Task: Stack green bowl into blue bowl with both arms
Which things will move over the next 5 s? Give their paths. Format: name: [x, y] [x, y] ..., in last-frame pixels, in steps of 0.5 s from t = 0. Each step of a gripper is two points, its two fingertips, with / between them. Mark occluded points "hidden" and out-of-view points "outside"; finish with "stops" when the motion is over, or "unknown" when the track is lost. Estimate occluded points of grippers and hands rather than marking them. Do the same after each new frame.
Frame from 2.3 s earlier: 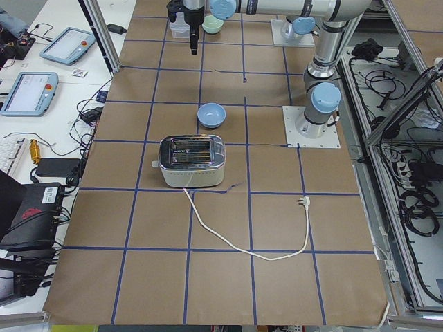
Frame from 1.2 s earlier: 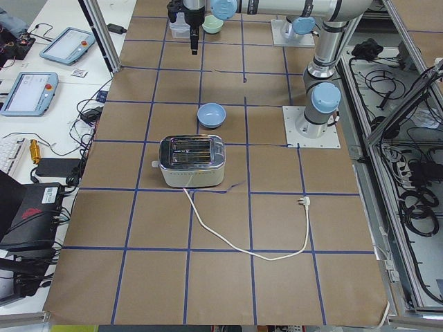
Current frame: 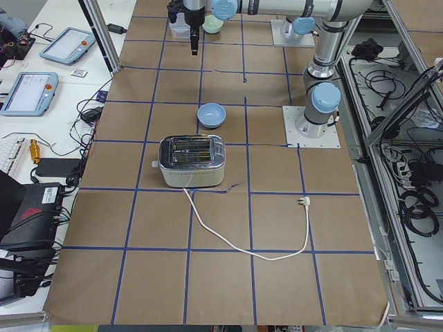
blue bowl: [211, 116] [211, 116] [211, 116] [211, 116] [211, 116] [211, 116] [211, 116] [211, 114] [205, 100] [199, 86] [195, 73]
green bowl: [213, 24] [213, 24] [213, 24] hidden hidden hidden hidden [213, 24] [215, 18] [217, 12] [219, 8]
robot's left gripper: [196, 56]/[196, 42] [196, 56]/[197, 42] [196, 56]/[197, 43] [196, 58]/[197, 44] [201, 69]/[202, 56] [210, 98]/[211, 86] [215, 113]/[216, 102] [214, 111]/[215, 108] [211, 106]/[211, 105] [203, 86]/[203, 86] [199, 66]/[199, 65]
robot's right gripper: outside outside outside outside outside [209, 2]/outside [207, 18]/[208, 8] [208, 28]/[208, 19] [208, 32]/[209, 23] [209, 33]/[209, 24] [209, 31]/[209, 29]

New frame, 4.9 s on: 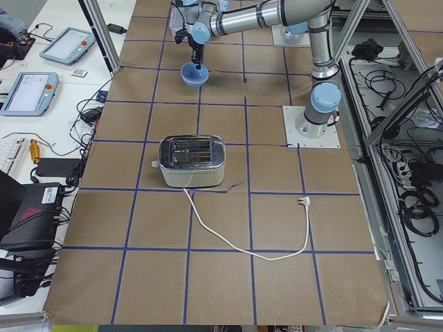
blue bowl: [195, 74] [197, 70] [199, 66] stops
green bowl: [219, 8] hidden hidden hidden hidden hidden hidden [197, 36] [194, 48] [195, 53] [196, 58]
robot's left gripper: [199, 69]/[200, 69] [200, 61]/[200, 61] [204, 60]/[204, 59] [202, 58]/[204, 53] [197, 53]/[200, 42] [200, 44]/[201, 32] [203, 55]/[202, 41] [204, 58]/[204, 44] stops
robot's right gripper: [209, 32]/[209, 28] [208, 28]/[208, 28] [206, 24]/[206, 24] [205, 21]/[205, 21] [201, 17]/[201, 17] [196, 16]/[196, 16] [197, 28]/[197, 28] [196, 46]/[196, 46] [193, 58]/[193, 58] [194, 61]/[194, 61] [194, 63]/[194, 62]

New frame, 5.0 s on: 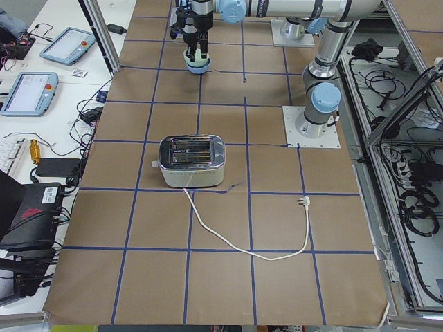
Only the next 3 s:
robot's right gripper: [194, 63]/[195, 61] [190, 62]/[194, 52] [182, 39]/[187, 28] [187, 11]/[190, 0] outside outside outside

